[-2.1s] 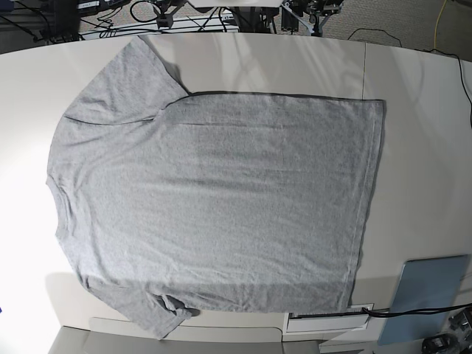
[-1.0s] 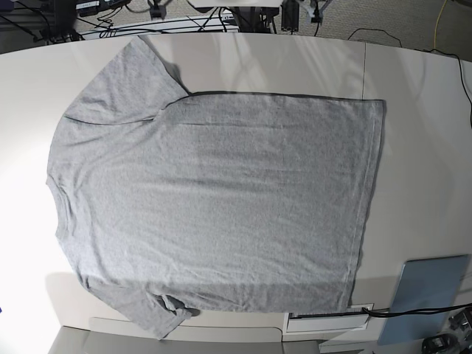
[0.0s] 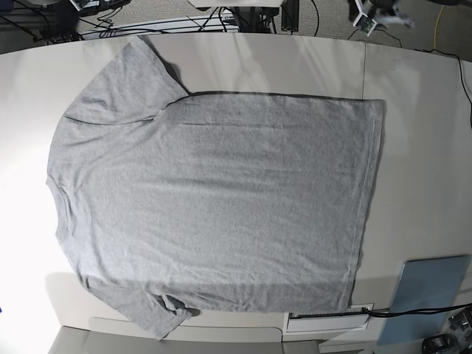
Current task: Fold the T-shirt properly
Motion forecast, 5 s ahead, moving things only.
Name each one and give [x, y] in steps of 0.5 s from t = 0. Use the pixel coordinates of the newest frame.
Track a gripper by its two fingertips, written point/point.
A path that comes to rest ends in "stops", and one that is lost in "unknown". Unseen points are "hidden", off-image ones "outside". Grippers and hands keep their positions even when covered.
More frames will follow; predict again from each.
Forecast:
grey T-shirt: [208, 196] [208, 196] [208, 196] [208, 197] [207, 197] [207, 197] [207, 197] [207, 195] [206, 175] [208, 149] [208, 156]
robot's left gripper: [363, 30]/[352, 23] [373, 97]/[361, 86] [378, 119]/[368, 106] [371, 125]/[364, 112] [364, 114]/[364, 112] [365, 116]/[364, 114] [365, 116]/[364, 114] [364, 116]/[364, 114] [362, 86]/[361, 84] [374, 42]/[373, 41] [381, 81]/[380, 79]
robot's right gripper: outside [82, 47]/[79, 49] [77, 44]/[64, 55] [72, 57]/[59, 67] [68, 65]/[60, 79] [84, 65]/[79, 78] [100, 82]/[96, 94] [99, 95]/[98, 96] [85, 65]/[84, 67] [80, 30]/[79, 32] [66, 78]/[65, 80]

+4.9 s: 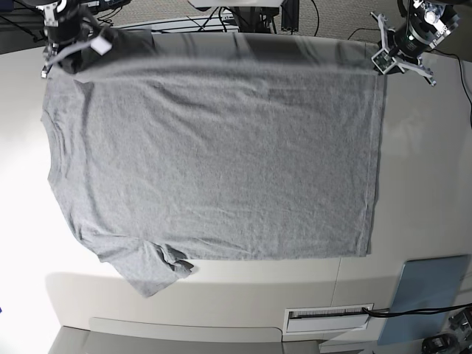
grey T-shirt: [209, 154] [207, 162] [206, 169] [204, 177] [204, 177] [204, 177] [204, 177] [204, 167] [204, 135] [210, 126] [212, 126]
robot's left gripper: [379, 75]/[377, 73] [384, 110]/[383, 108] [375, 134]/[374, 133] [375, 150]/[373, 149] [380, 153]/[366, 145] [371, 143]/[371, 143] [357, 126]/[357, 126] [362, 95]/[361, 95] [357, 55]/[357, 55] [379, 63]/[379, 63] [394, 149]/[377, 145]
robot's right gripper: [66, 66]/[65, 67] [72, 116]/[71, 118] [81, 127]/[80, 128] [82, 140]/[80, 141] [87, 136]/[77, 145] [72, 135]/[72, 135] [73, 114]/[73, 114] [72, 88]/[72, 88] [57, 55]/[57, 55] [46, 78]/[46, 78] [52, 119]/[37, 123]

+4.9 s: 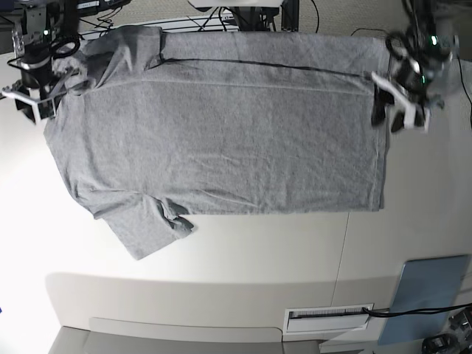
grey T-shirt: [212, 126] [212, 126] [212, 126] [212, 126] [212, 126] [212, 126] [214, 126] [215, 128] [215, 112] [215, 94] [212, 84]
robot's left gripper: [392, 131]/[375, 126] [393, 185]/[379, 186] [386, 208]/[371, 208] [368, 207]/[367, 206] [366, 205]/[365, 205] [366, 204]/[365, 204] [367, 205]/[366, 205] [362, 189]/[361, 189] [366, 175]/[365, 174] [382, 152]/[381, 152] [382, 118]/[381, 118]
robot's right gripper: [53, 110]/[38, 114] [65, 135]/[50, 136] [71, 142]/[57, 143] [72, 151]/[57, 152] [94, 200]/[81, 201] [113, 215]/[100, 215] [111, 216]/[110, 216] [114, 219]/[113, 219] [81, 198]/[80, 198] [54, 152]/[53, 153] [62, 94]/[61, 94]

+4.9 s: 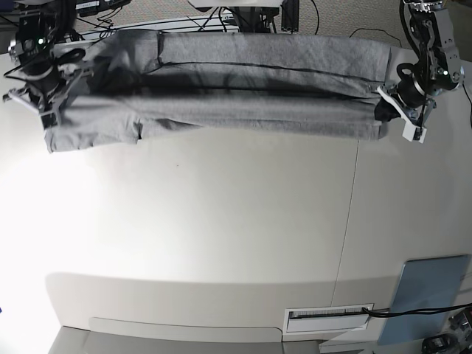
grey T-shirt: [212, 84] [211, 83] [211, 82] [210, 82] [210, 82] [210, 82] [210, 82] [210, 82] [210, 82] [217, 83] [239, 88]
robot's left gripper: [380, 122]/[379, 122] [383, 117]/[382, 117] [384, 116]/[382, 116] [381, 114]/[380, 114] [394, 105]/[376, 100] [401, 119]/[384, 116] [407, 95]/[391, 95] [403, 97]/[388, 97] [398, 96]/[383, 97] [378, 87]/[374, 87] [409, 109]/[405, 109]
robot's right gripper: [59, 105]/[57, 106] [66, 78]/[65, 79] [69, 78]/[61, 80] [70, 79]/[61, 82] [70, 80]/[61, 82] [69, 81]/[61, 84] [110, 76]/[102, 79] [138, 60]/[130, 65] [137, 61]/[130, 65] [135, 62]/[127, 66] [123, 69]/[115, 73]

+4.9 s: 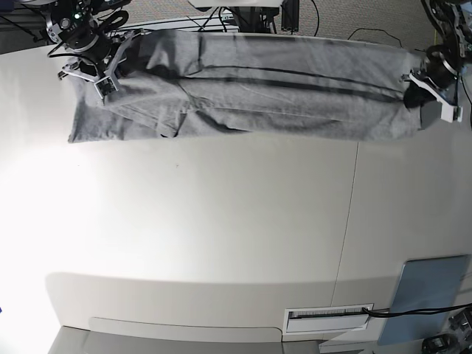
grey T-shirt: [243, 88] [225, 88] [206, 88] [199, 88] stops
robot's left gripper: [412, 109]/[408, 109] [342, 112]/[338, 111] [254, 94]/[250, 92] [224, 98]/[206, 81] [280, 99]/[262, 84] [299, 111]/[278, 97] [292, 99]/[272, 88] [292, 113]/[271, 102] [249, 75]/[238, 59] [242, 96]/[231, 82] [259, 104]/[259, 103]
robot's right gripper: [125, 68]/[117, 72] [112, 75]/[104, 78] [91, 83]/[83, 86] stops

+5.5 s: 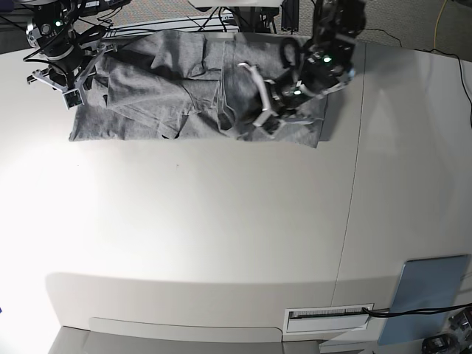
robot's left gripper: [246, 123]/[246, 122] [224, 149]/[220, 146] [297, 135]/[282, 127] [301, 119]/[286, 112] [301, 117]/[286, 110] stops
robot's right gripper: [91, 80]/[83, 82] [89, 81]/[78, 85] [79, 86]/[59, 89] [90, 76]/[76, 77] [93, 78]/[80, 79] [100, 81]/[88, 81] [102, 80]/[90, 80] [101, 79]/[90, 80] [86, 79]/[75, 78] [92, 78]/[82, 78] [110, 77]/[99, 78]

